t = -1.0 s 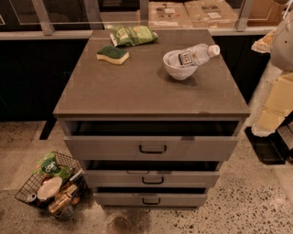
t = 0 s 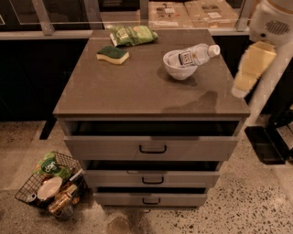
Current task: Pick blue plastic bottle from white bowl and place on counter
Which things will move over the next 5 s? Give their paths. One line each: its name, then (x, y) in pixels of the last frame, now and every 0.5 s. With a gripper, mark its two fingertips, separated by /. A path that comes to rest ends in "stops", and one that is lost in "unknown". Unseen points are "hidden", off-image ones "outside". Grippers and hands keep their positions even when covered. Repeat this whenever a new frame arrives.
clear plastic bottle: (192, 56) (192, 56) (192, 56) (192, 56) (192, 56) (192, 56) (192, 56) (192, 55) (191, 54) (189, 54) (188, 46)
robot gripper with yellow fingers: (238, 94)/(251, 39) (216, 73)/(230, 35) (194, 52)/(208, 30) (192, 56)/(206, 36) (190, 59)/(204, 42) (188, 63)/(203, 45) (189, 63)/(201, 48) (191, 62)/(200, 49) (190, 60)/(199, 48) (189, 61)/(197, 48) (187, 52)/(196, 40)

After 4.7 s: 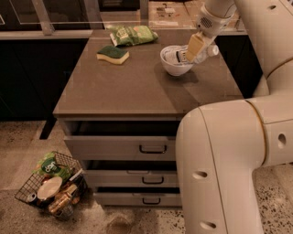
clear plastic bottle: (189, 54) (188, 42) (187, 29) (184, 20) (177, 18) (168, 18) (163, 23) (163, 62) (160, 80) (151, 82) (144, 84)
robot gripper with yellow fingers: (188, 61)/(197, 48) (187, 48)/(195, 36) (185, 35)/(194, 23) (183, 27)/(192, 14) (176, 26)/(186, 13) (169, 28)/(178, 13) (163, 36)/(172, 20) (162, 72)/(171, 58) (160, 90)/(168, 77) (151, 94)/(159, 80) (146, 95)/(154, 81)

